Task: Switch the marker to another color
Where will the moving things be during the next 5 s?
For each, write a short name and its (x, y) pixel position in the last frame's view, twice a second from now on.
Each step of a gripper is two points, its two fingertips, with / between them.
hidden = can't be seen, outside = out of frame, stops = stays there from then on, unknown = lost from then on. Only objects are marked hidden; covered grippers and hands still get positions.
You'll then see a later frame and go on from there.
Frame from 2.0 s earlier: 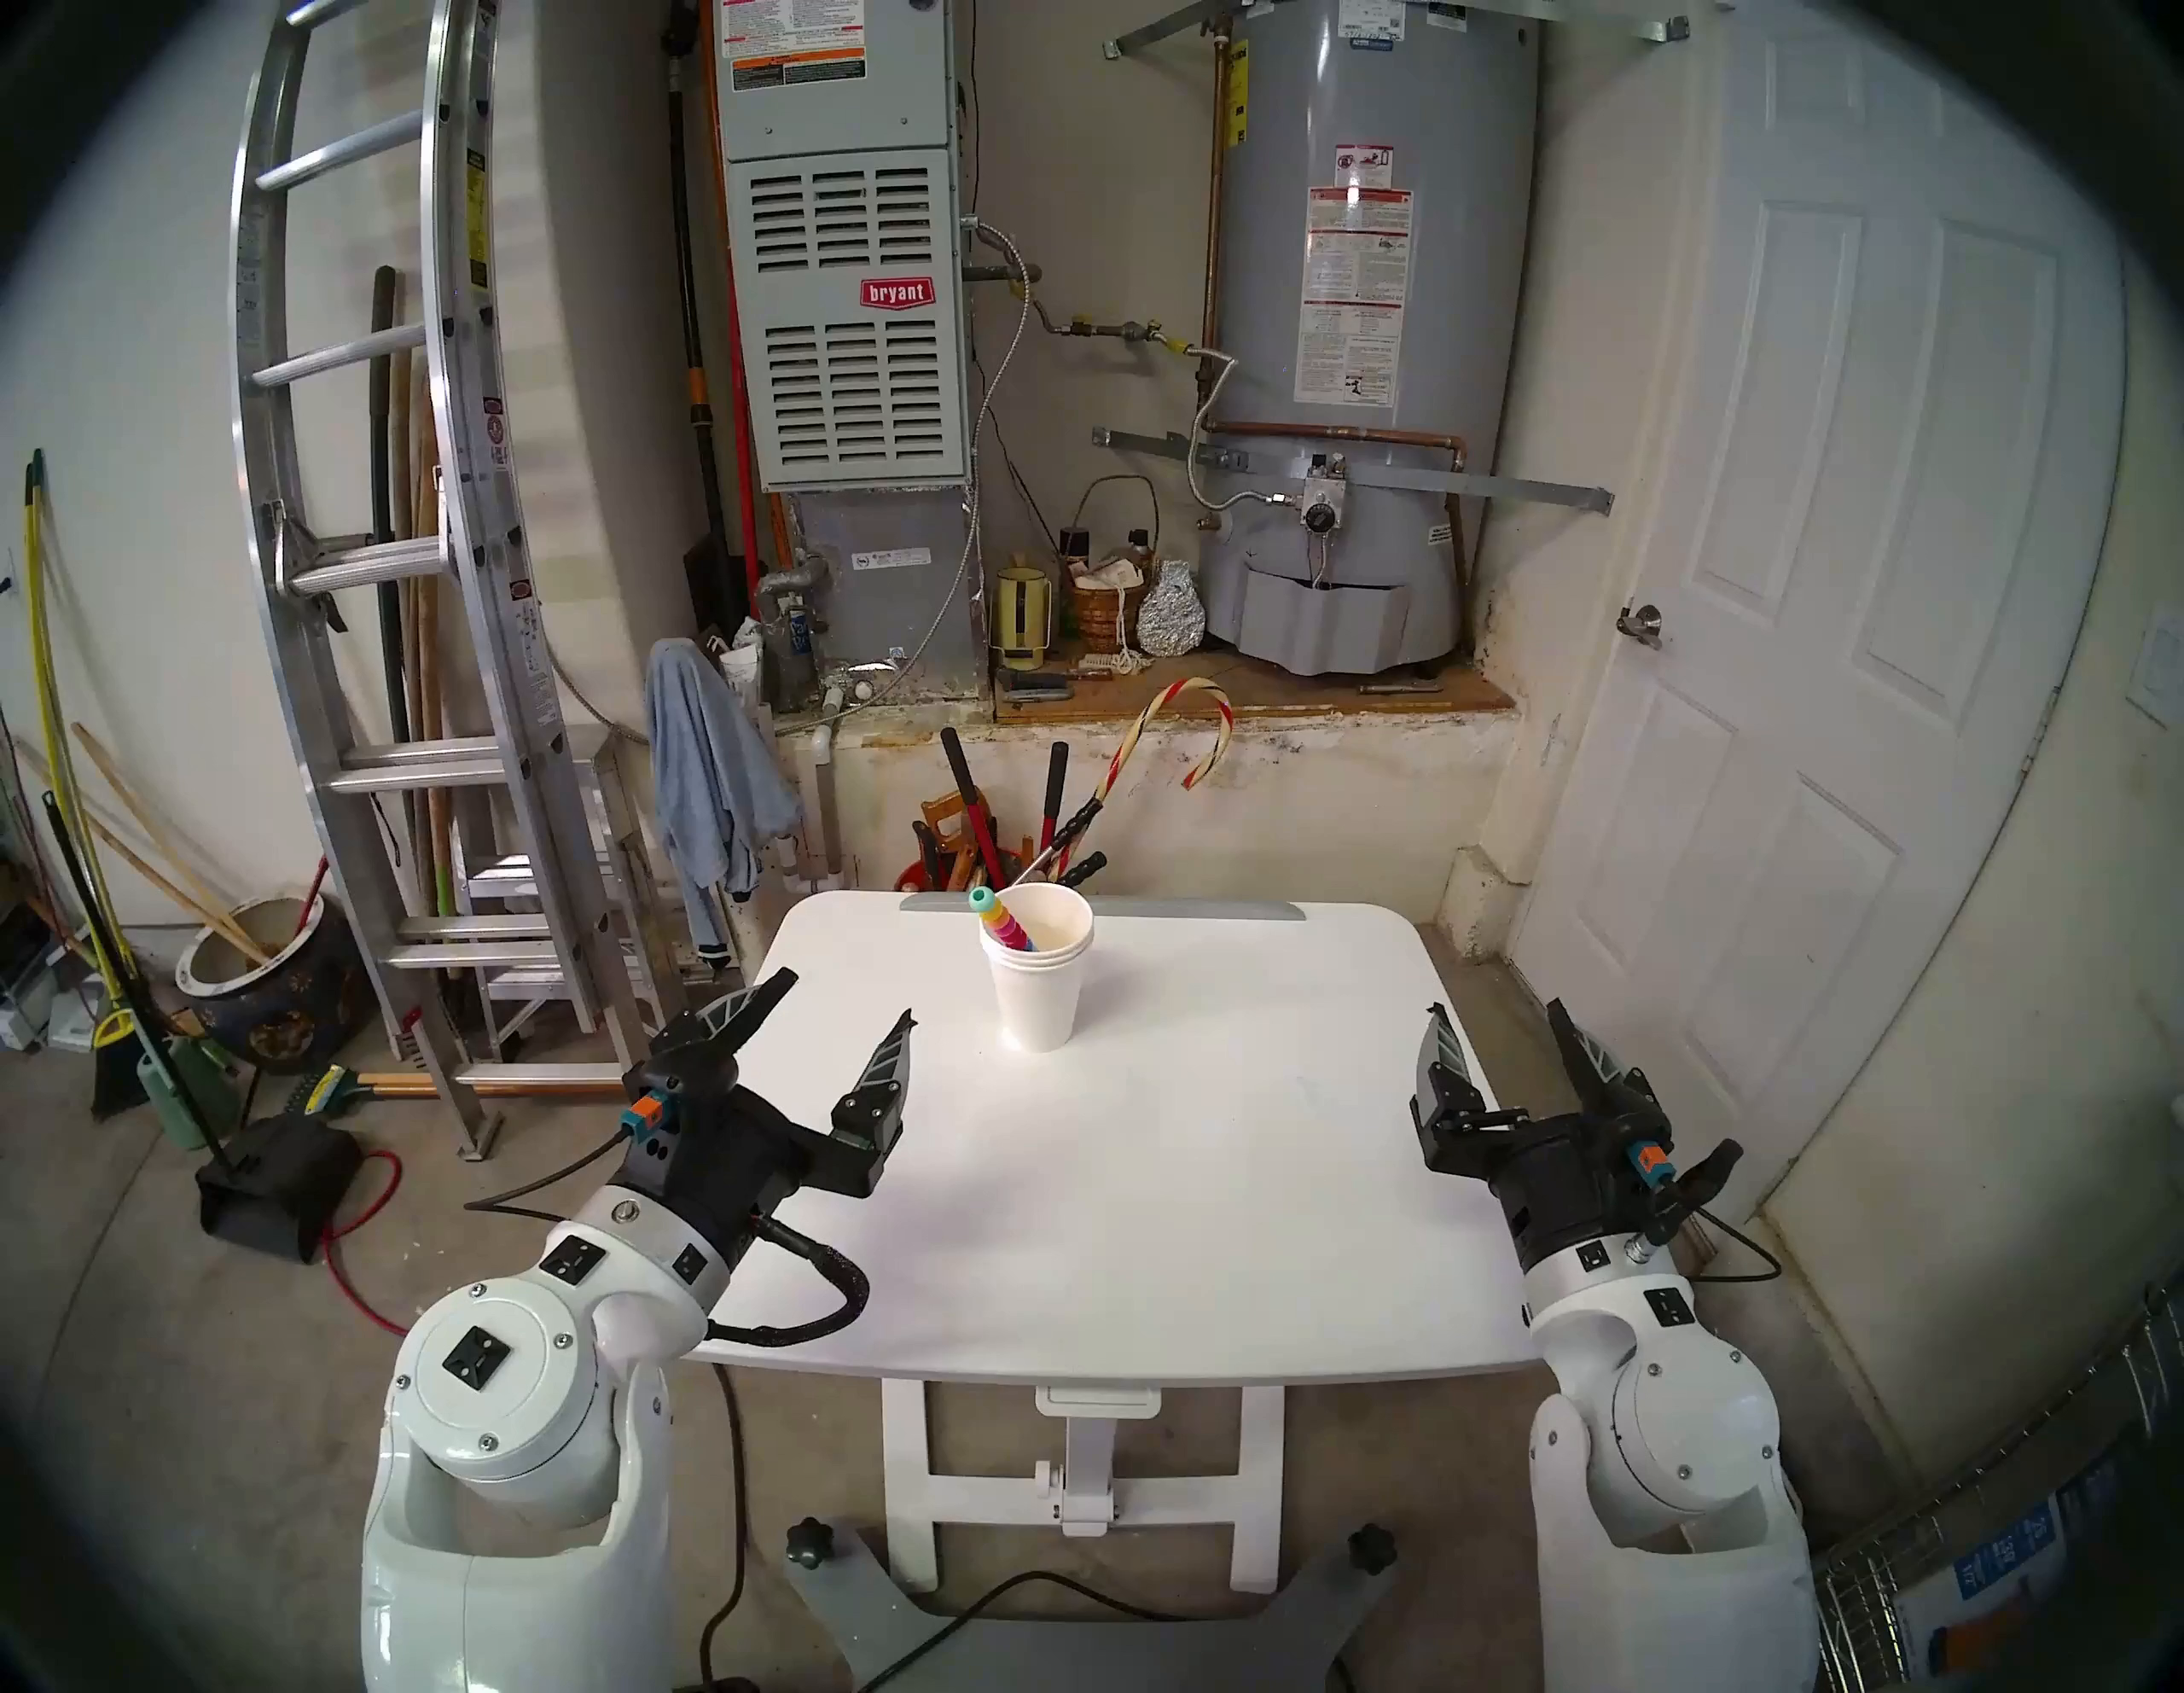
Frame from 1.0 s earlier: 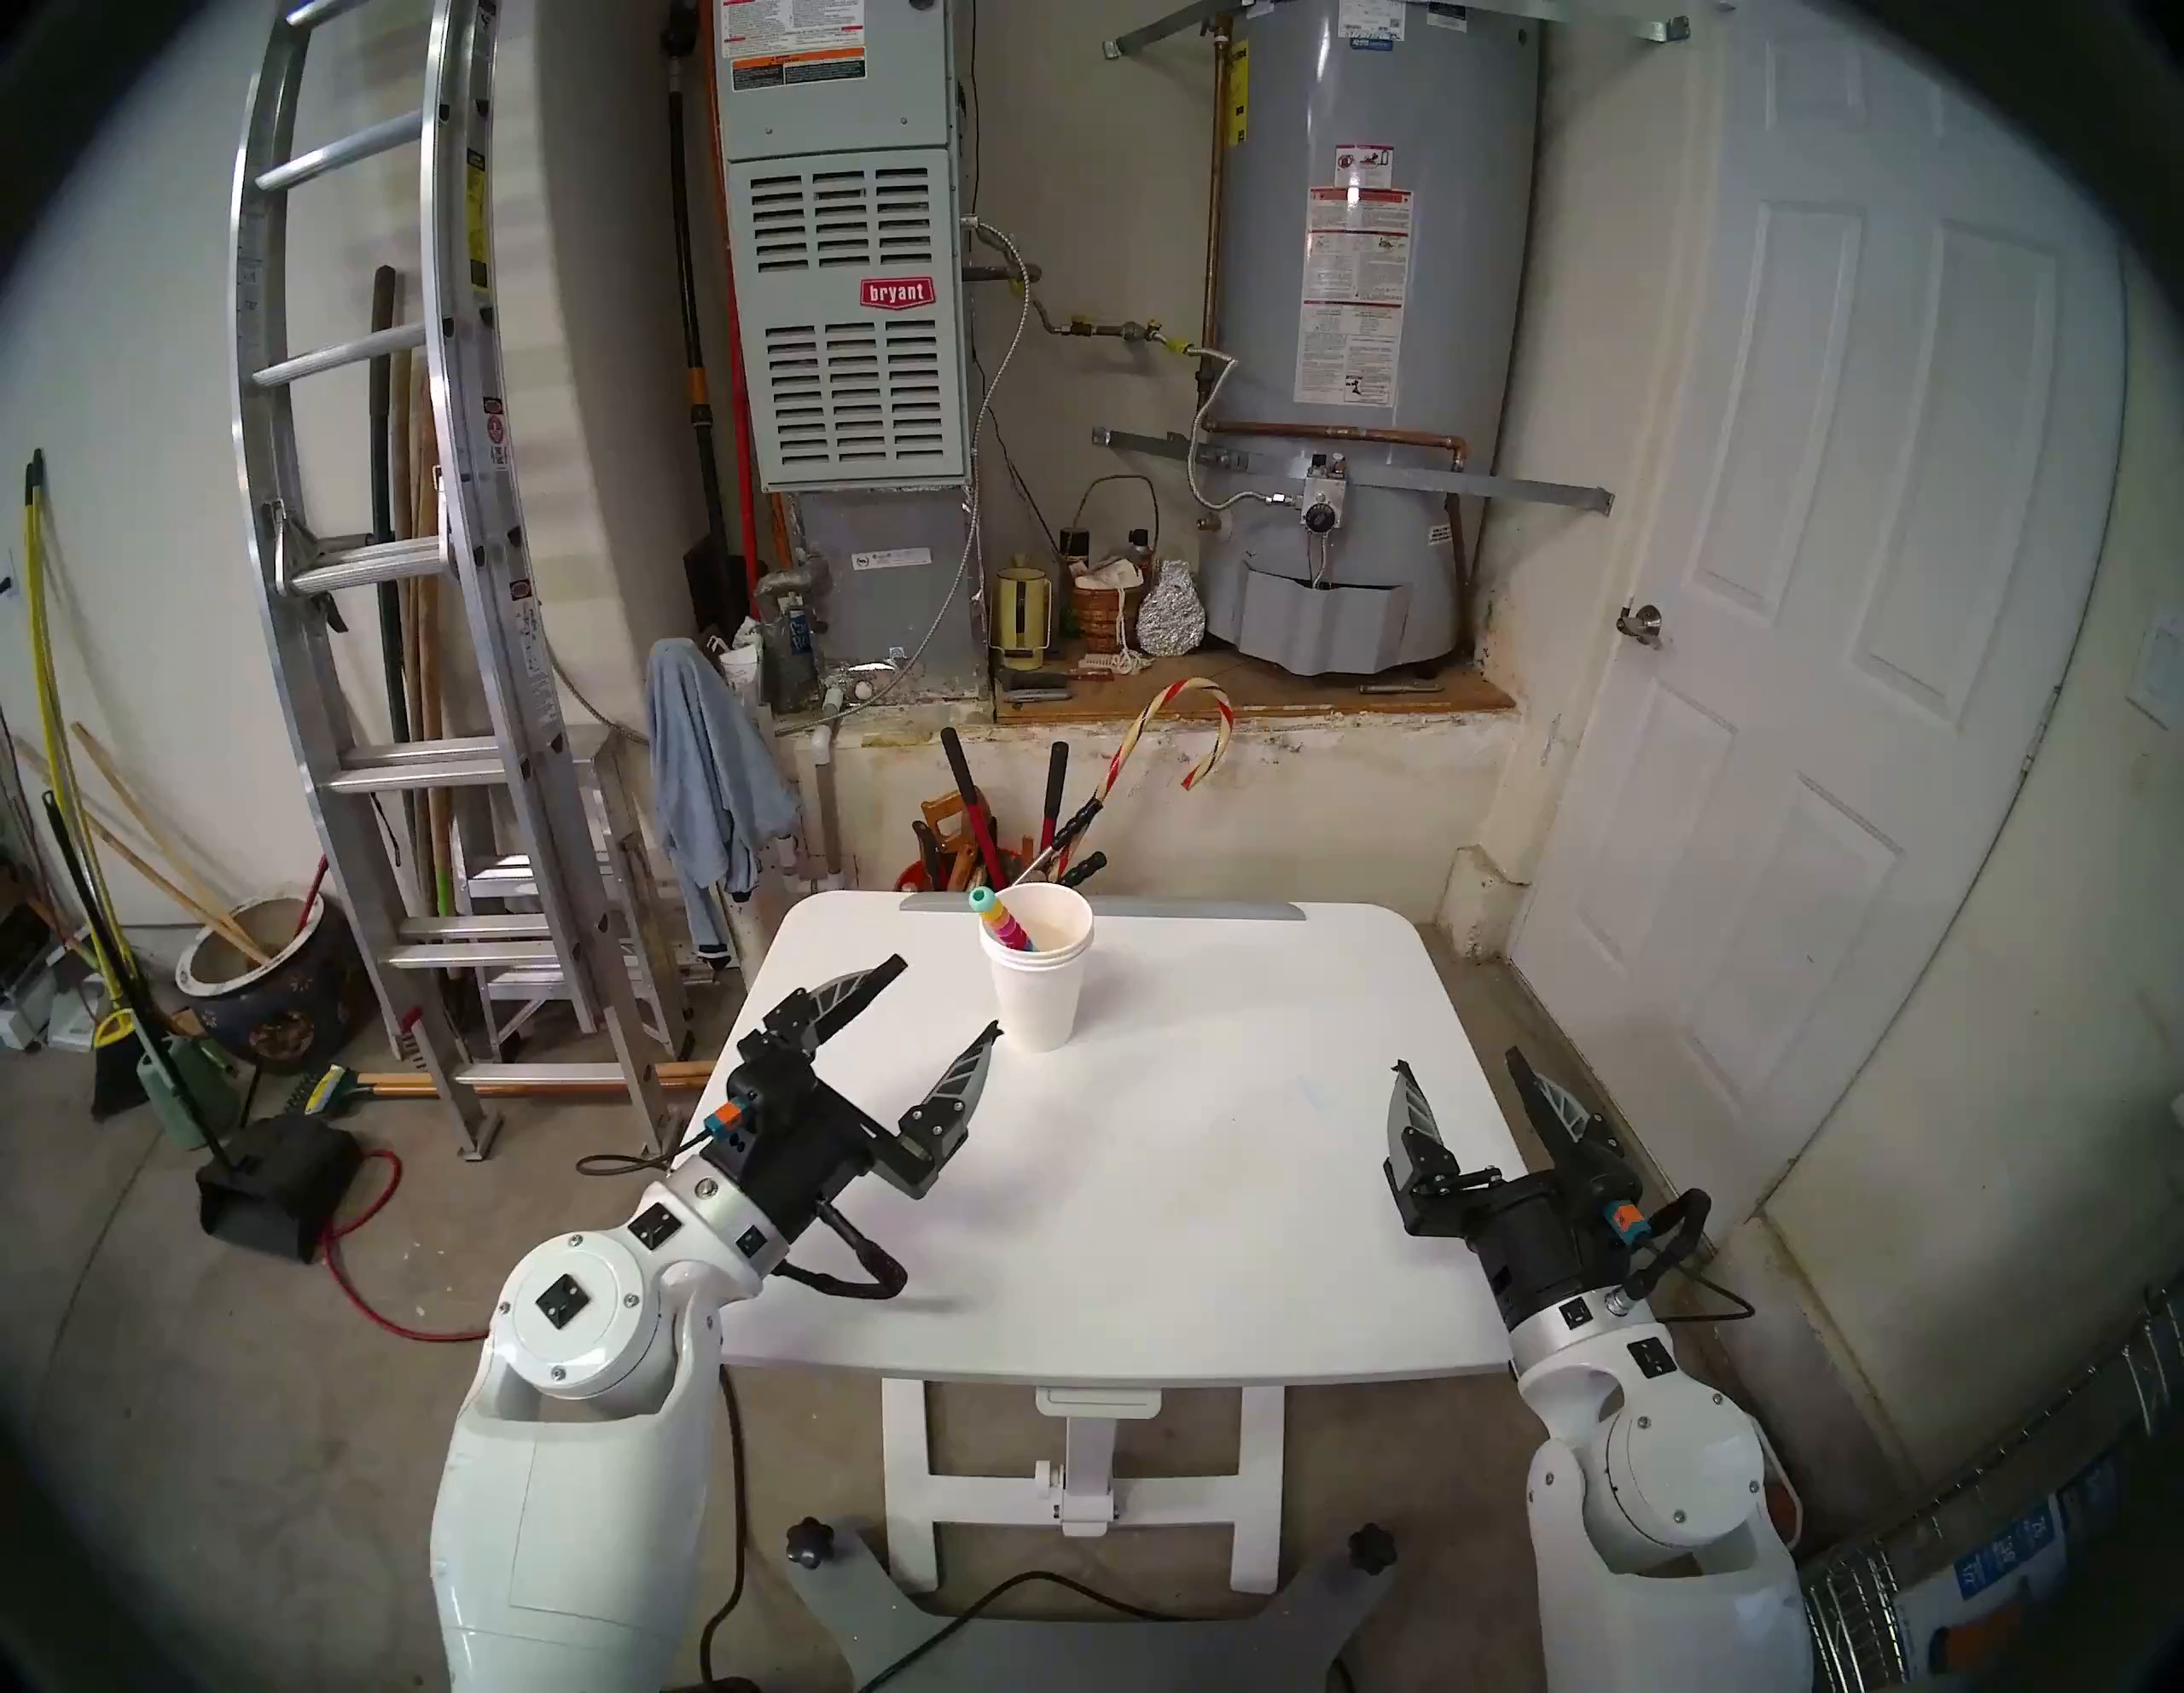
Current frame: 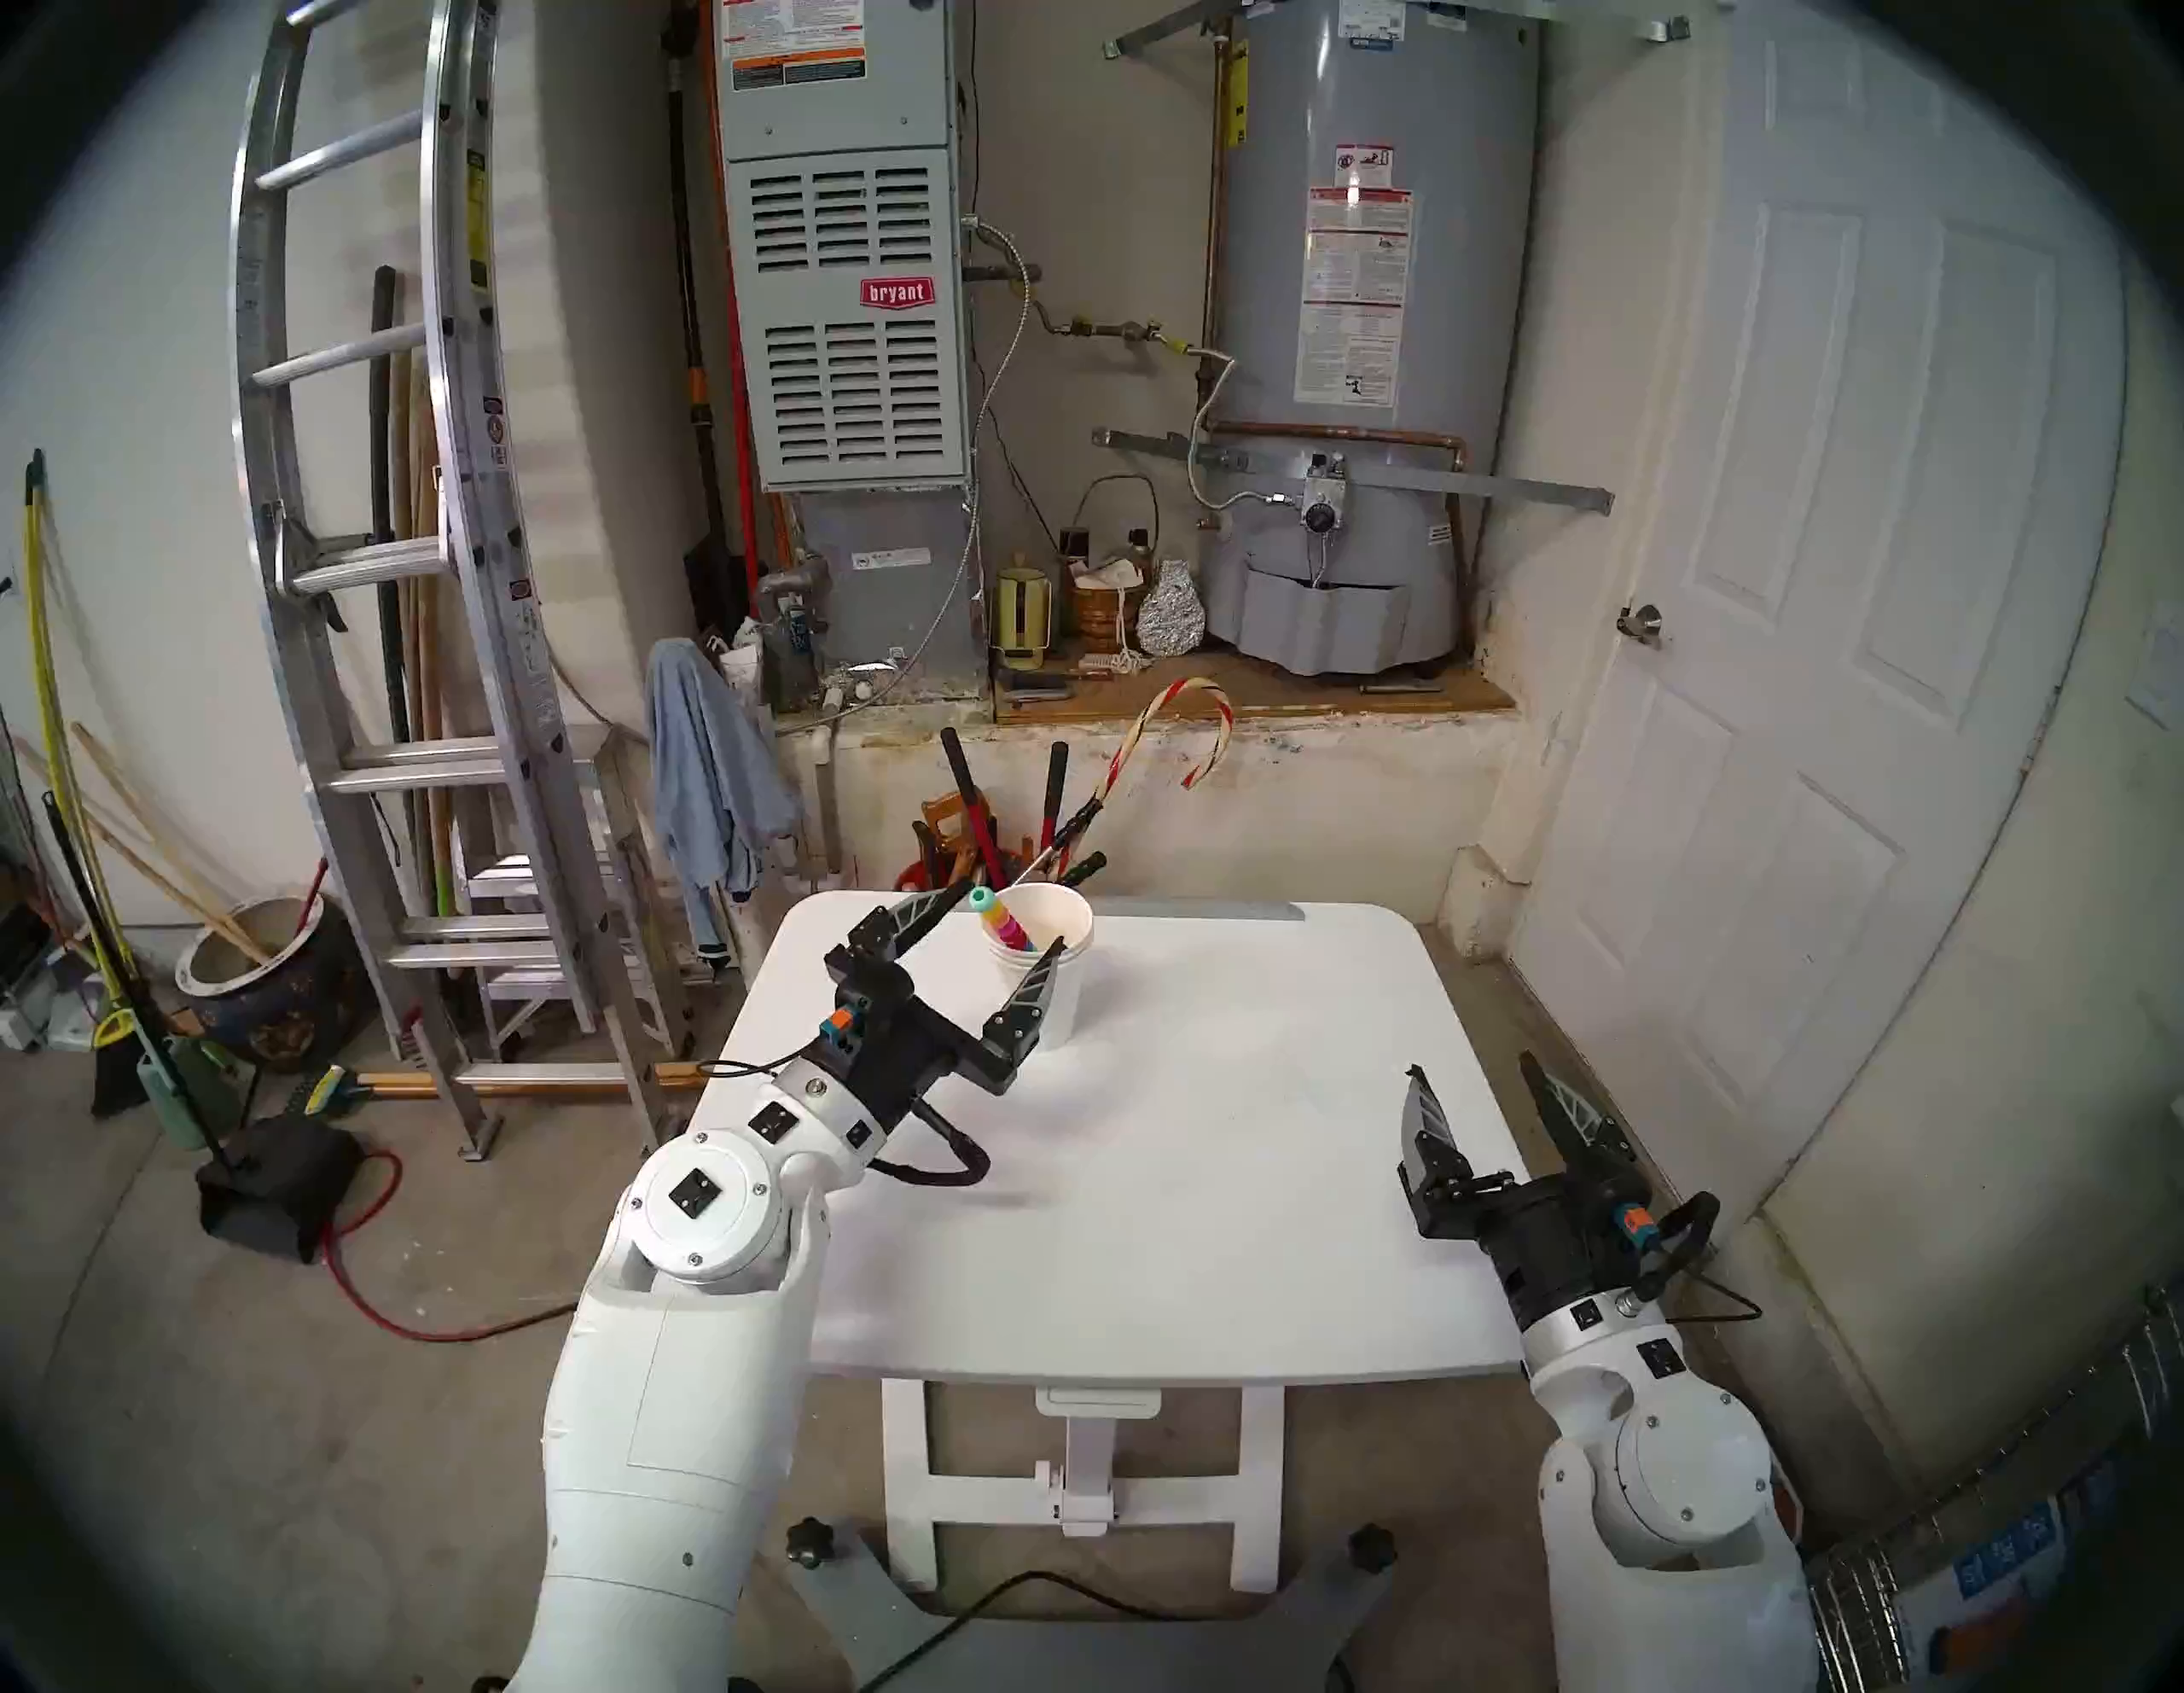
short teal and yellow marker section: (993, 915) (998, 918) (1007, 917) (1007, 906) (996, 858) (947, 766) (912, 736) (934, 778) (963, 823) (985, 848) (1001, 860)
long multicolored marker section: (1027, 966) (1029, 970) (1030, 973) (1028, 966) (1019, 922) (983, 843) (956, 829) (975, 883) (998, 925) (1014, 950) (1024, 960)
robot's left gripper: (969, 887)/(1057, 941) (979, 874)/(1055, 919) (1000, 892)/(1043, 918) (1010, 887)/(1027, 896) (1006, 845)/(1023, 854) (952, 726)/(971, 735) (907, 703)/(926, 713) (951, 762)/(969, 773) (981, 806)/(998, 817) (1004, 837)/(1020, 849) (1017, 846)/(1034, 858)
robot's right gripper: (1517, 1062)/(1414, 1069) (1522, 1066)/(1419, 1072) (1522, 1067)/(1419, 1073) (1527, 1070)/(1425, 1076) (1519, 1062)/(1417, 1069) (1490, 1028)/(1385, 1043) (1428, 966)/(1326, 998) (1279, 945)/(1186, 1001) (1131, 954)/(1043, 1038) (1100, 932)/(1014, 1021) (1091, 899)/(1001, 988)

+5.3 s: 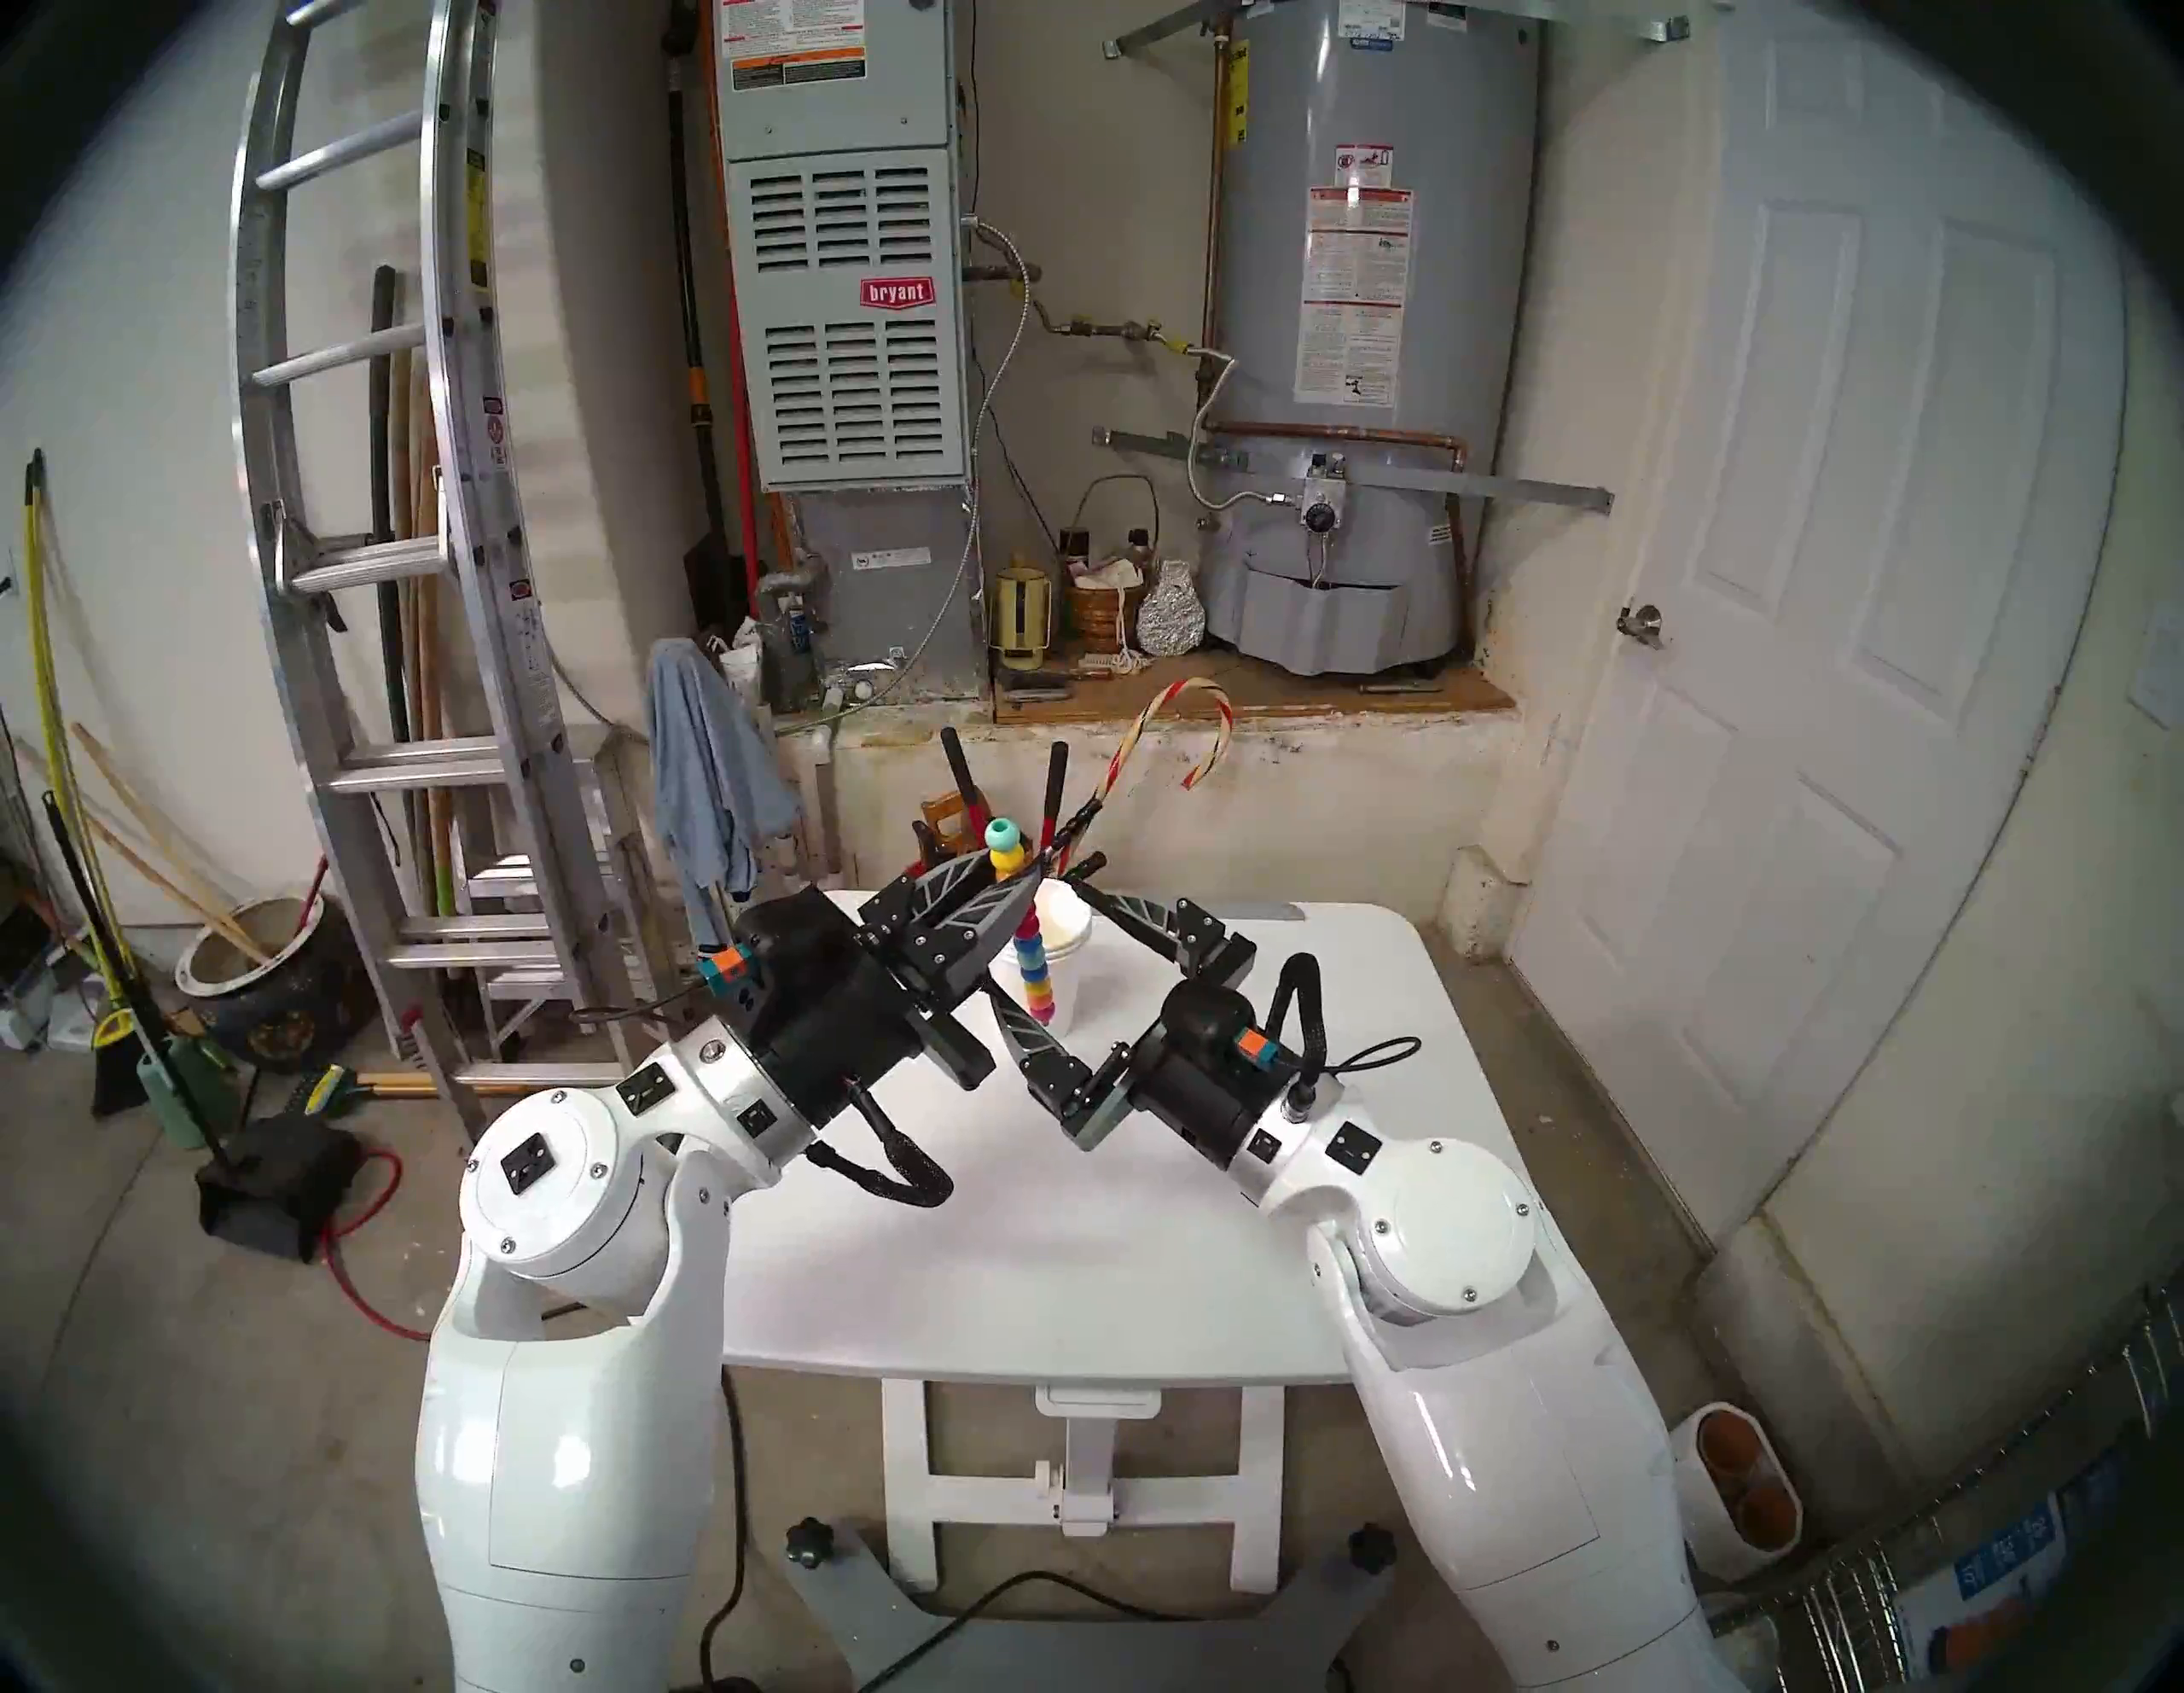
short teal and yellow marker section: (1010, 867) (1016, 879) (1013, 872) (985, 875) (943, 893) (901, 911) (929, 983) (957, 1036) (983, 1014) (1004, 997) (1012, 985)
long multicolored marker section: (1031, 966) (1034, 970) (1036, 963) (1086, 948) (1168, 935) (1249, 922) (1186, 842) (1127, 778) (1087, 788) (1063, 808) (1054, 821)
robot's left gripper: (1024, 850)/(1041, 863) (1030, 859)/(1047, 872) (1025, 849)/(1042, 861) (1018, 812)/(1035, 824) (975, 787)/(991, 798) (916, 885)/(931, 895) (953, 991)/(967, 1002) (968, 1020)/(982, 1031) (995, 991)/(1009, 1002) (1013, 981)/(1026, 992) (1024, 959)/(1038, 970)
robot's right gripper: (1078, 893)/(989, 981) (1037, 918)/(1006, 947) (1027, 923)/(1016, 934) (1049, 945)/(1039, 955) (1113, 959)/(1103, 967) (1252, 889)/(1242, 895) (1199, 786)/(1187, 792) (1135, 727)/(1123, 732) (1098, 743)/(1087, 748) (1071, 756)/(1060, 761) (1059, 797)/(1048, 802)

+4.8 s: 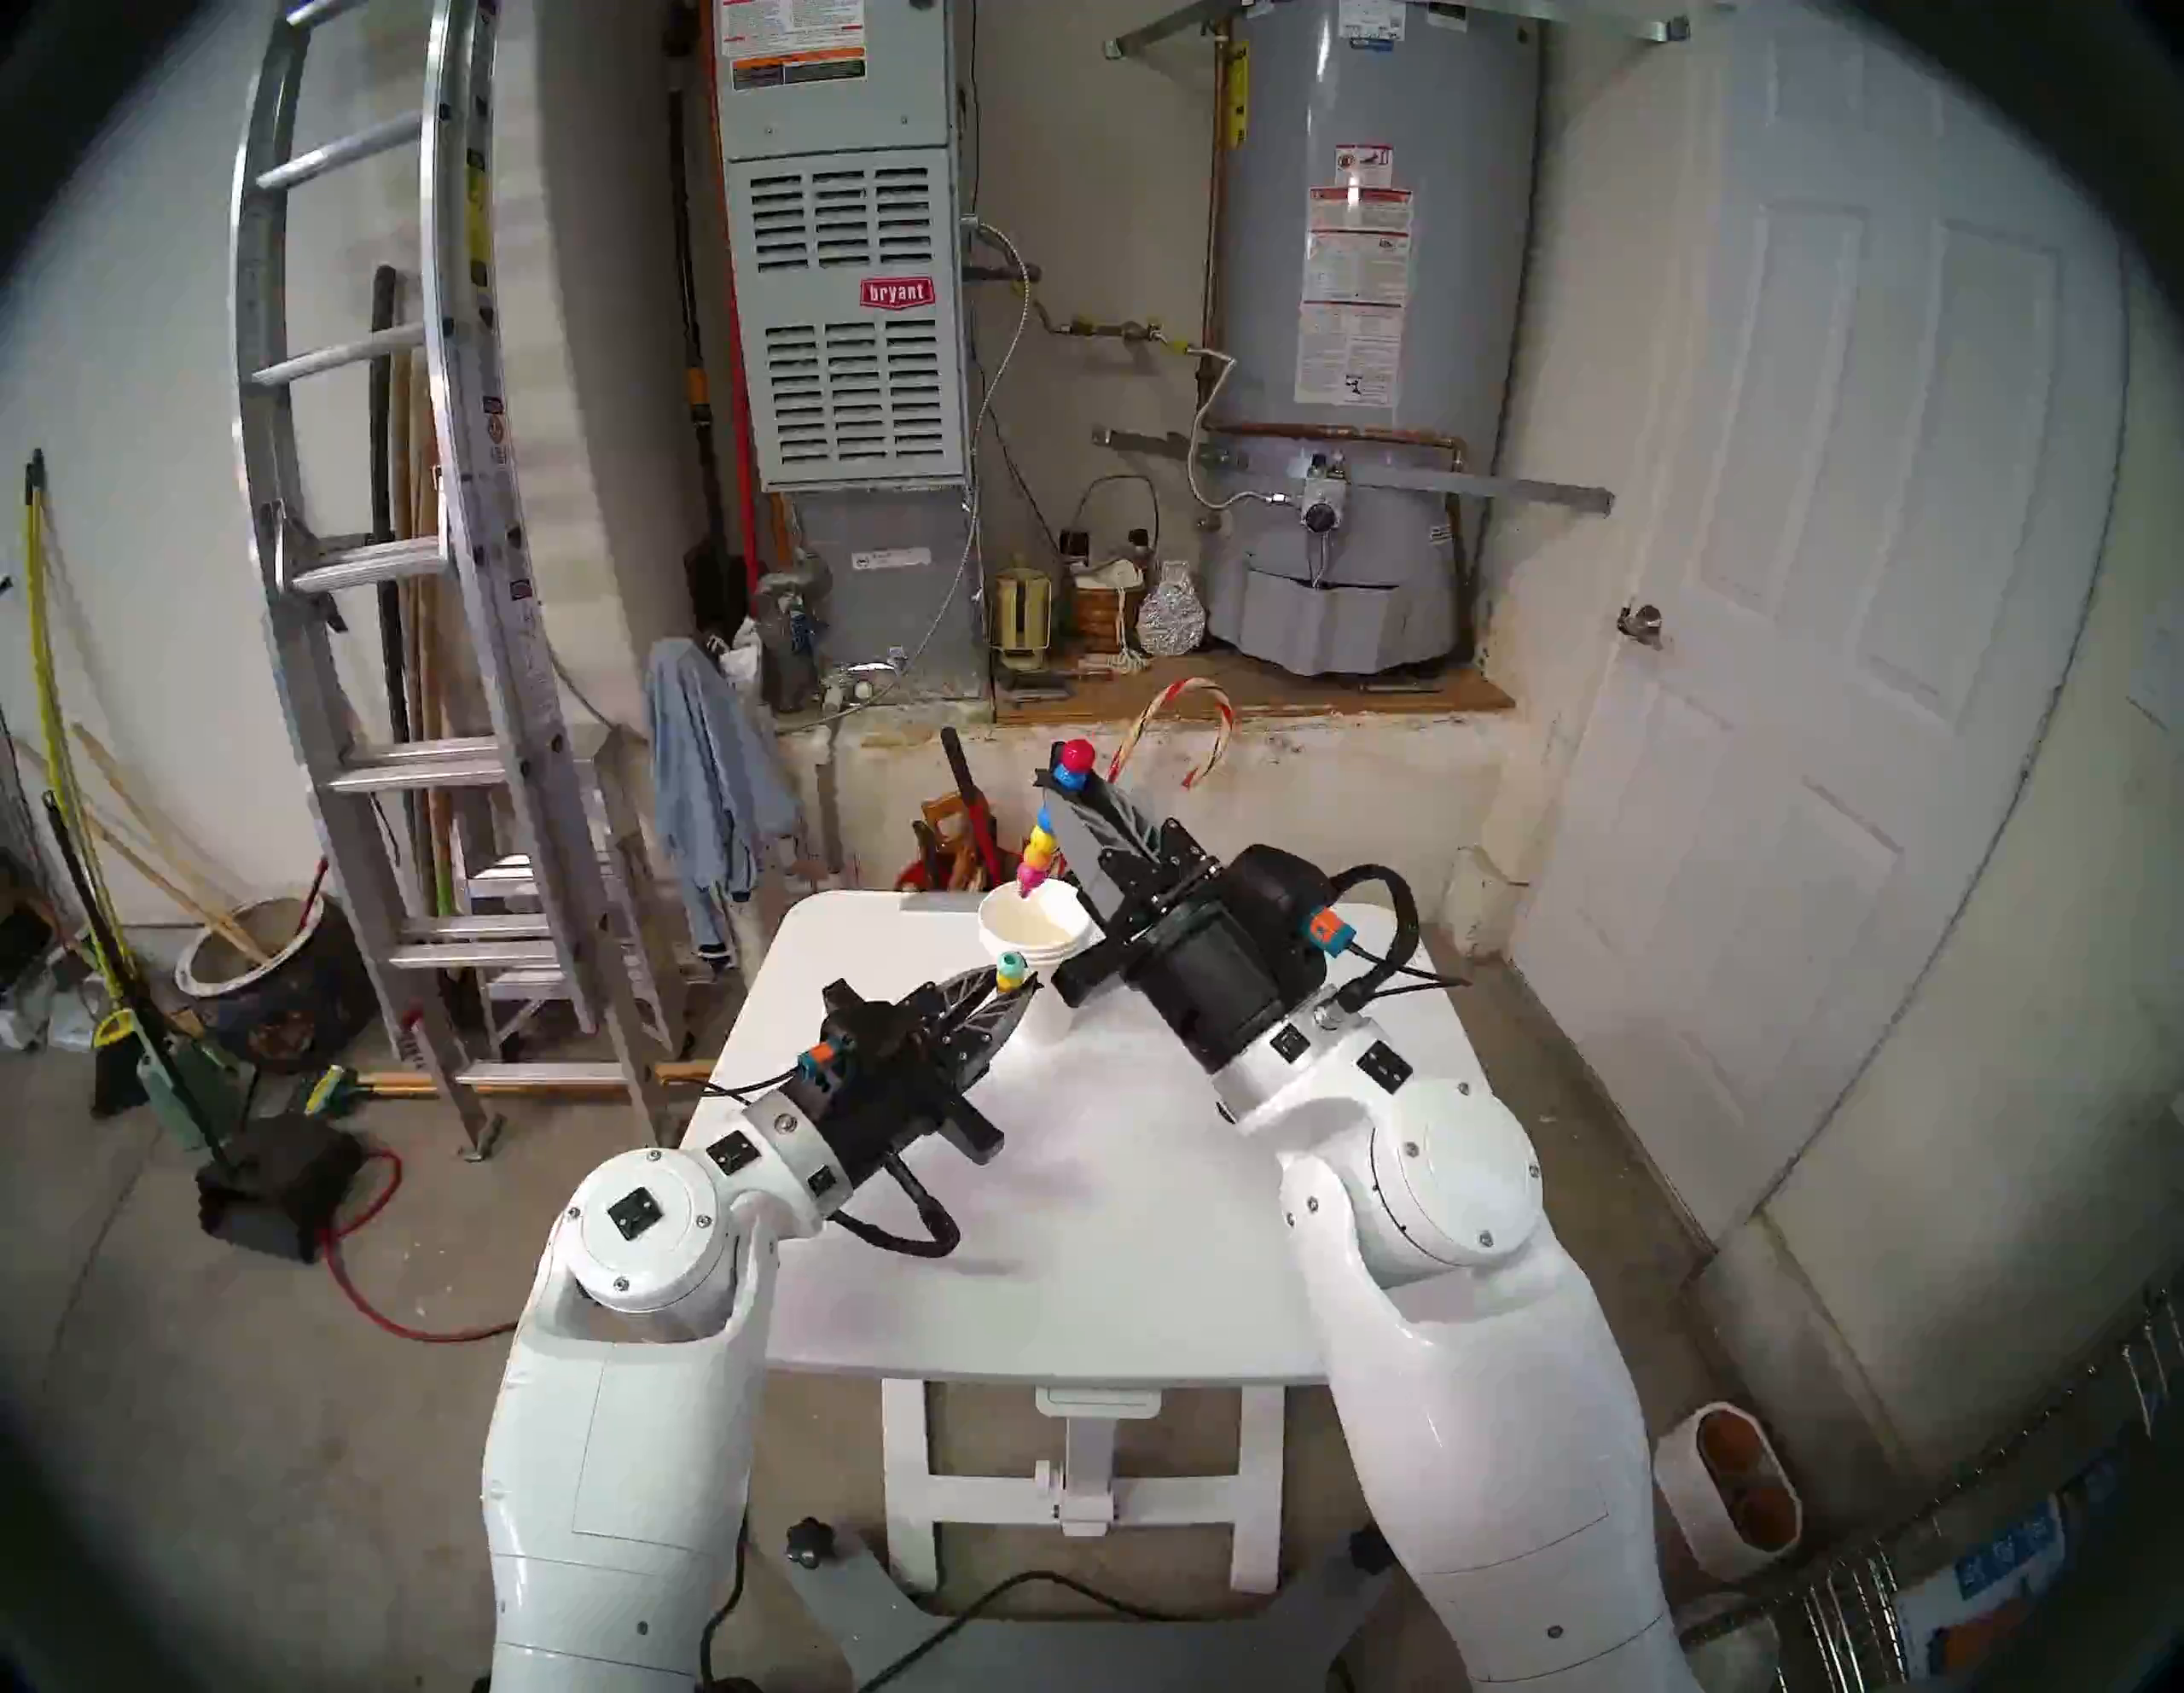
long multicolored marker section: (1054, 816) (1053, 829) (1052, 843) (1051, 853) (1051, 853) (1044, 862) (1027, 884) (1016, 901) (1014, 908) (1036, 902) (1035, 893)
robot's right gripper: (1063, 775)/(1052, 780) (1054, 812)/(1043, 817) (1056, 810)/(1045, 815) (1062, 811)/(1051, 816) (1060, 812)/(1049, 817) (1059, 815)/(1047, 820) (1037, 829)/(1026, 836) (1007, 873)/(998, 879) (1013, 874)/(1005, 880) (1017, 874)/(1009, 880) (1105, 837)/(996, 908)

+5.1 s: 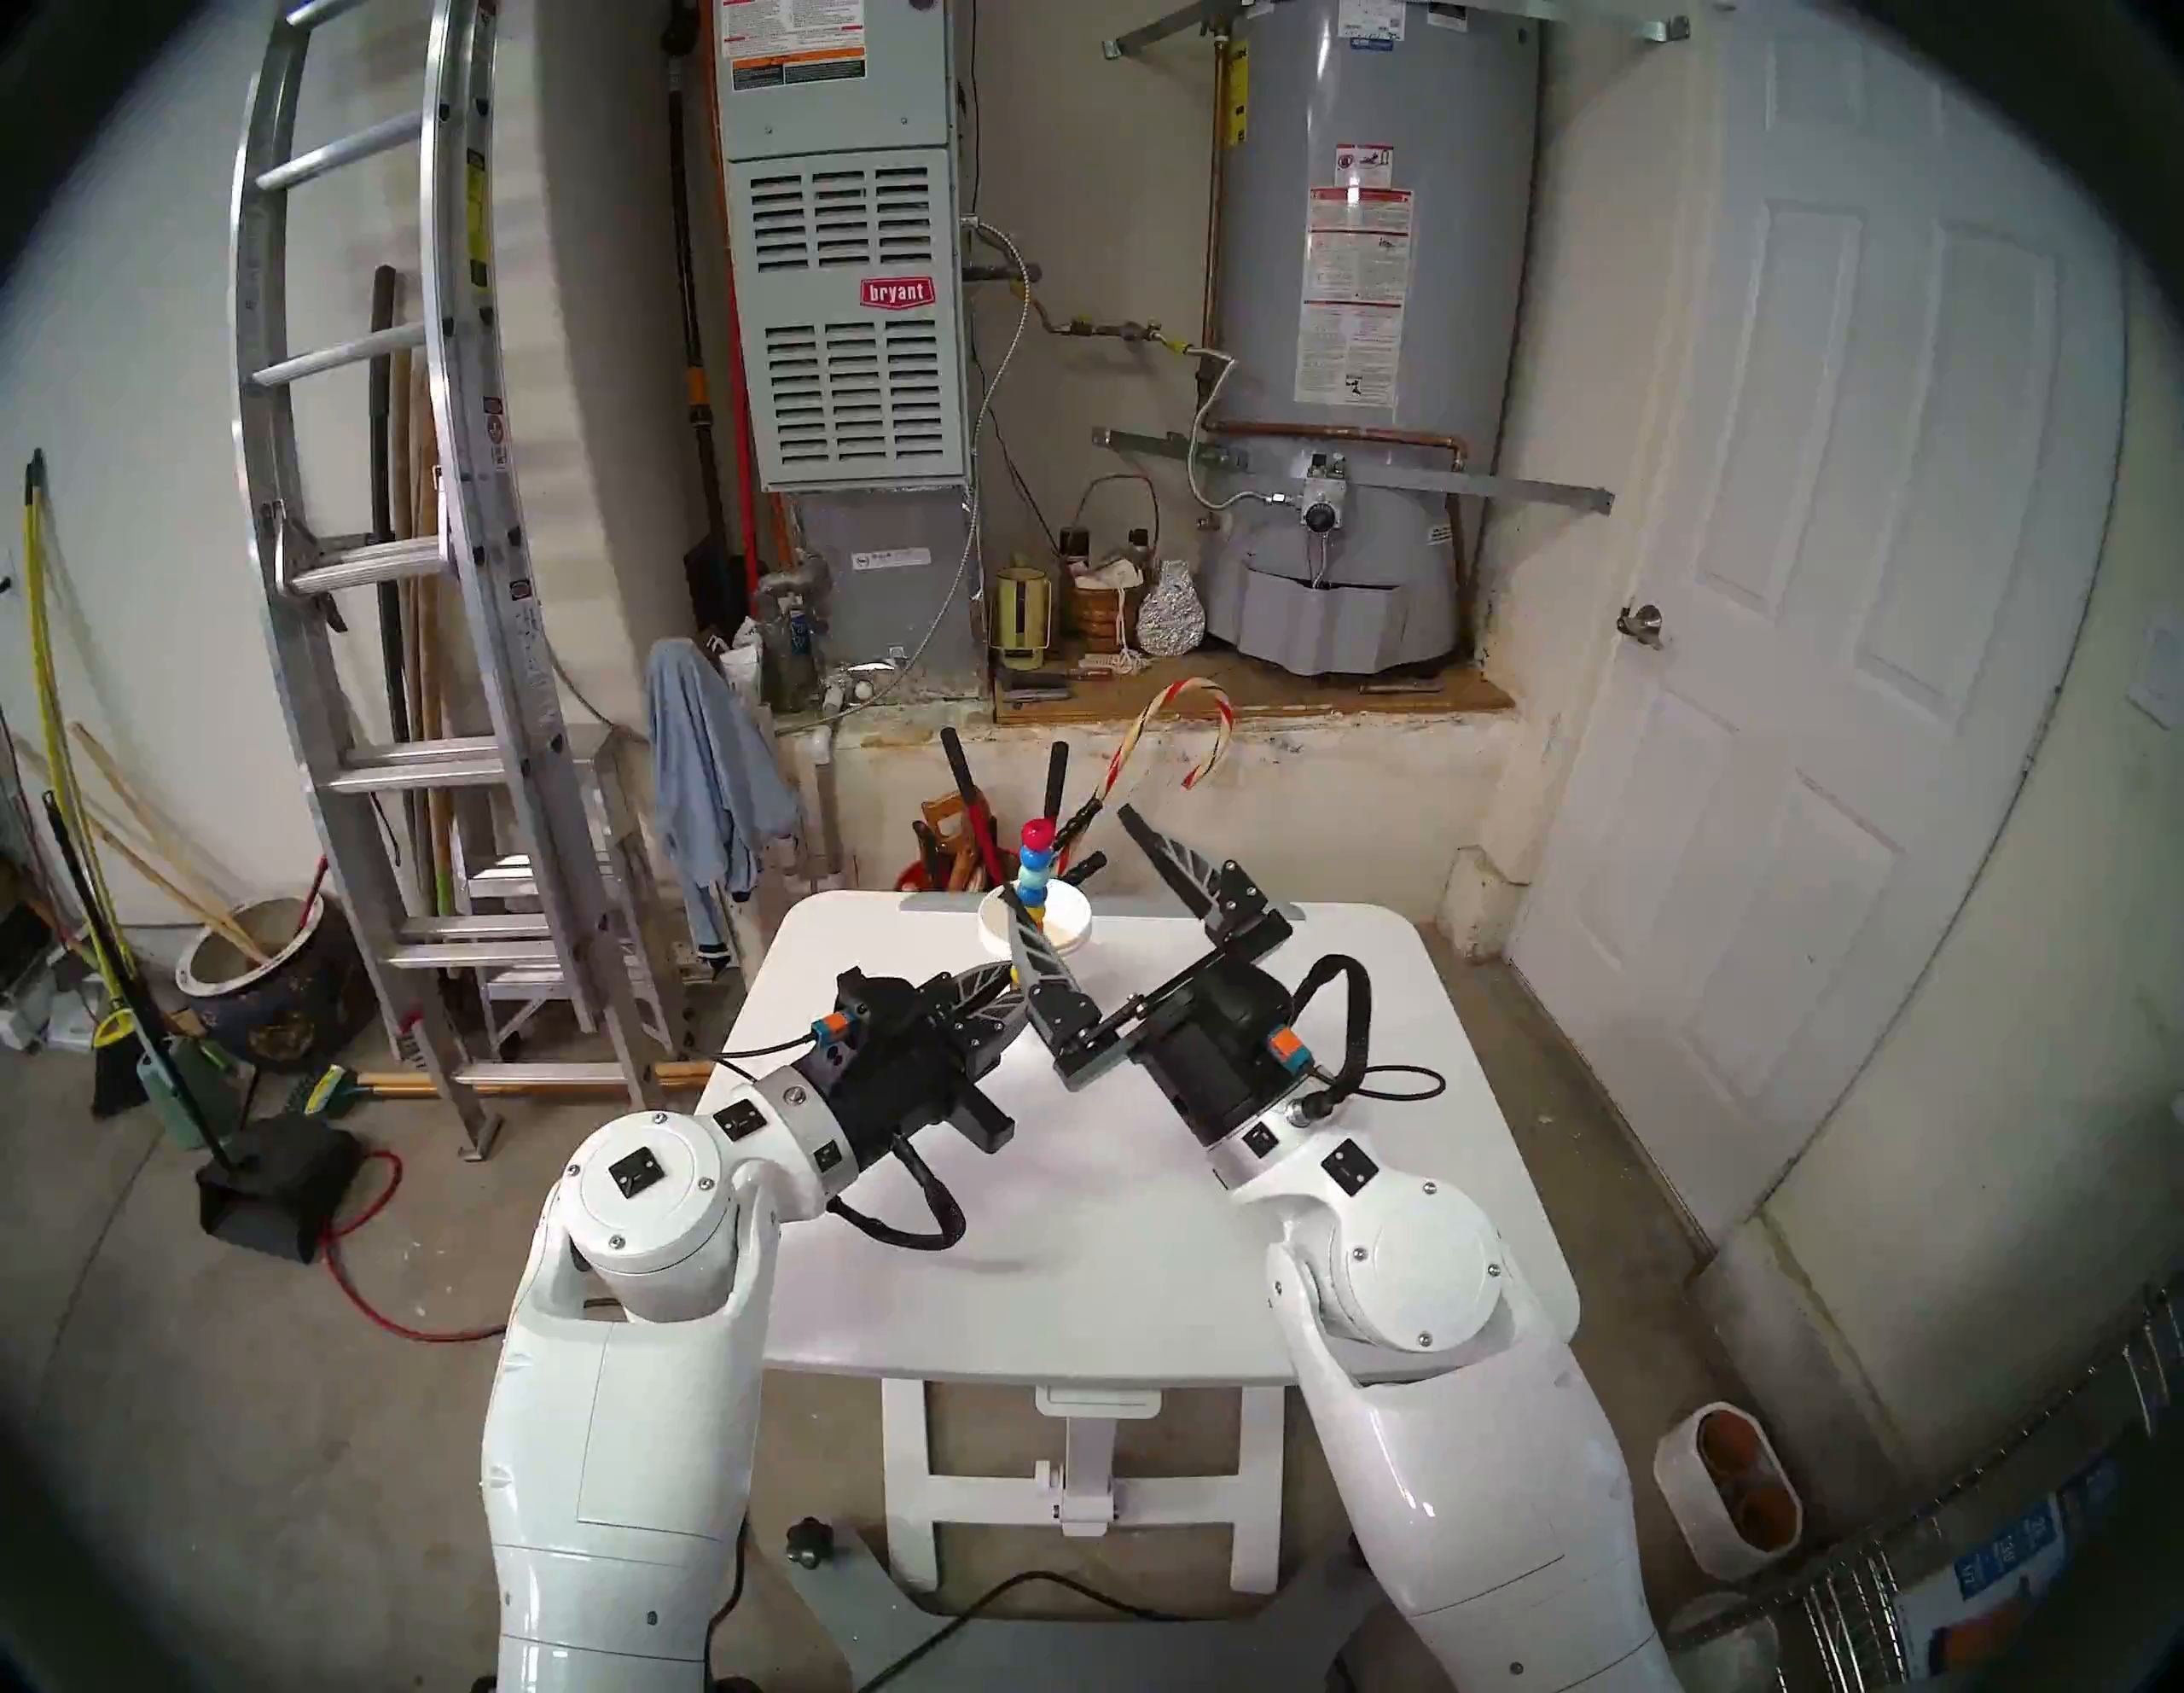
short teal and yellow marker section: (1027, 993) (1002, 1000) (990, 952) (1017, 840) (1051, 860) (1034, 860) (1034, 887) stops
long multicolored marker section: (1034, 891) (1009, 901) (990, 846) (1003, 724) (1048, 758) (1031, 754) (1031, 784) (1029, 799) (1025, 806) (1021, 811) (979, 860)
robot's left gripper: (1034, 966)/(1046, 975) (1008, 975)/(1020, 984) (999, 924)/(1012, 933) (1024, 811)/(1037, 818) (1060, 837)/(1072, 843) (1042, 830)/(1054, 837) (1044, 859)/(1056, 865) (1040, 873)/(1052, 880) stops
robot's right gripper: (1124, 819)/(1013, 886) (1281, 738)/(1171, 765) (1388, 849)/(1290, 874) (1396, 970)/(1303, 1002) (1405, 999)/(1313, 1035) stops

